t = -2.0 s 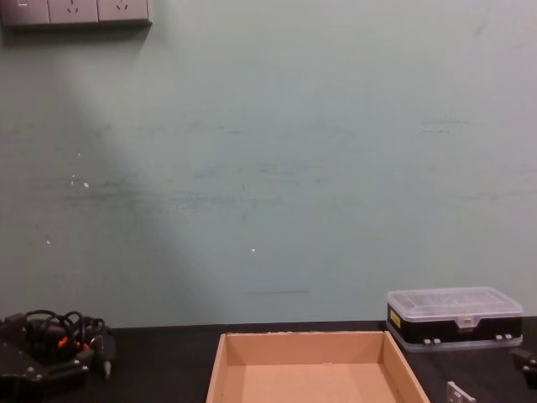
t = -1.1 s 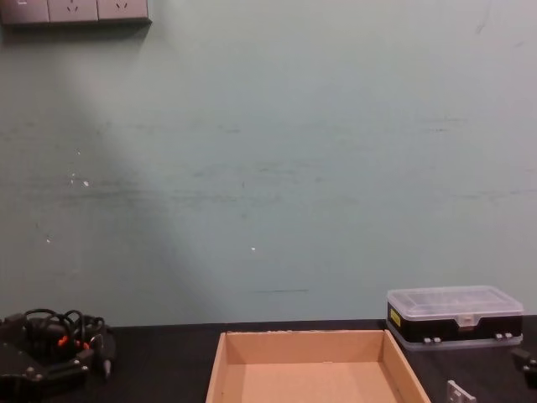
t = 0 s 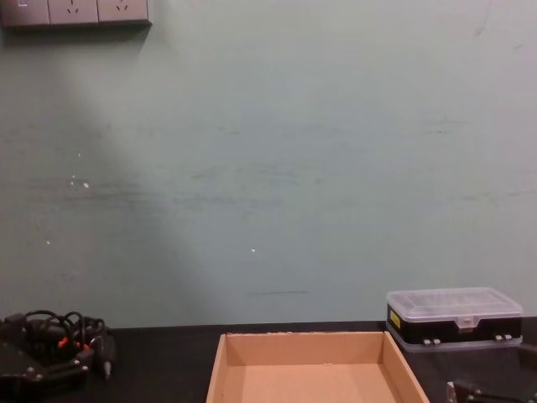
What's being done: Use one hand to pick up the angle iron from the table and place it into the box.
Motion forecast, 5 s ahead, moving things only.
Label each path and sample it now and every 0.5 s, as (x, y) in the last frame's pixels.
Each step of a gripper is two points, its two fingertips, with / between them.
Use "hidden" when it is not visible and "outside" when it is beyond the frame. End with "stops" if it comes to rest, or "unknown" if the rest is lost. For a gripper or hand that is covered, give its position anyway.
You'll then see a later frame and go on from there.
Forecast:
silver angle bracket: (464, 401) (464, 401) (464, 401) (464, 401) (464, 401) (464, 401) (464, 401) (468, 400) (474, 384) (472, 343) (427, 306)
robot's right gripper: (461, 391)/(522, 354) outside/(525, 376) outside/(520, 383) outside/(505, 384) outside/(504, 398) outside/(494, 397) outside/(490, 399) outside outside (458, 362)/(473, 357) (406, 307)/(419, 302)

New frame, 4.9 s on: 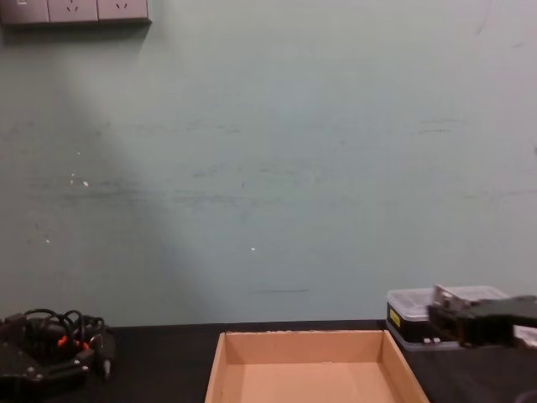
silver angle bracket: (451, 309) (360, 298) (298, 306) (297, 342) (301, 367) (303, 379) stops
robot's right gripper: (433, 315)/(447, 310) (321, 285)/(334, 280) (284, 315)/(296, 309) (285, 344)/(297, 337) (277, 347)/(302, 332) (266, 351)/(313, 322) (308, 295)/(353, 269) (446, 381)/(465, 331) outside outside outside

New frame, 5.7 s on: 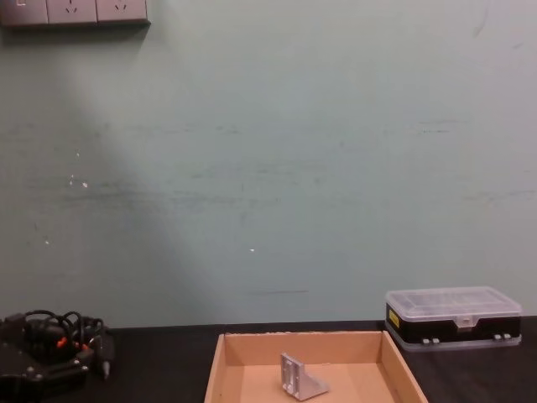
silver angle bracket: hidden hidden hidden hidden (425, 356) (361, 342) (340, 377) (342, 384) (342, 383) (340, 386) (331, 399)
robot's right gripper: outside outside outside outside (392, 341)/(399, 319) (319, 337)/(333, 321) (307, 377)/(321, 360) (309, 380)/(324, 363) (308, 379)/(323, 362) (308, 379)/(322, 362) (301, 386)/(327, 356)

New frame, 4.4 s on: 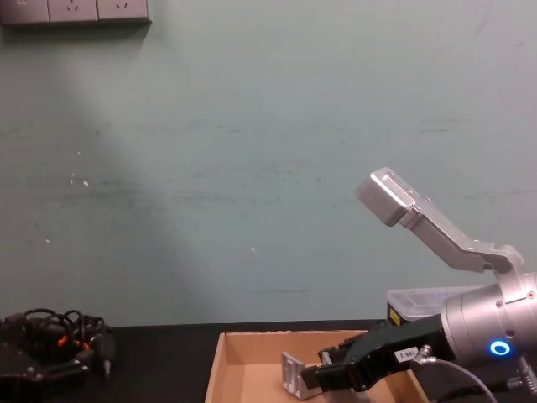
silver angle bracket: (342, 383) (331, 399) stops
robot's right gripper: (308, 379)/(322, 362) (303, 384)/(325, 358) (299, 390)/(332, 352) (299, 390)/(332, 352) (297, 370)/(330, 334) (292, 333)/(327, 300) (303, 329)/(337, 295) (319, 365)/(343, 319) outside/(370, 399) outside outside

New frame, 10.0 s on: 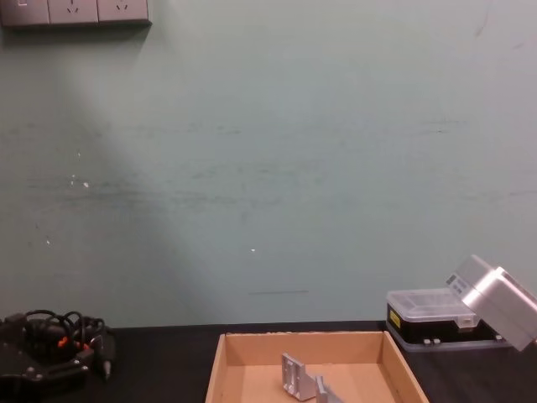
silver angle bracket: hidden hidden hidden hidden (357, 401) (352, 394) (344, 377) (345, 354) (353, 339) (357, 343) (358, 357)
robot's right gripper: outside outside outside outside outside (310, 401)/(311, 386) (300, 375)/(302, 361) (302, 349)/(305, 338) (315, 330)/(320, 321) (320, 336)/(326, 328) (323, 352)/(329, 344)

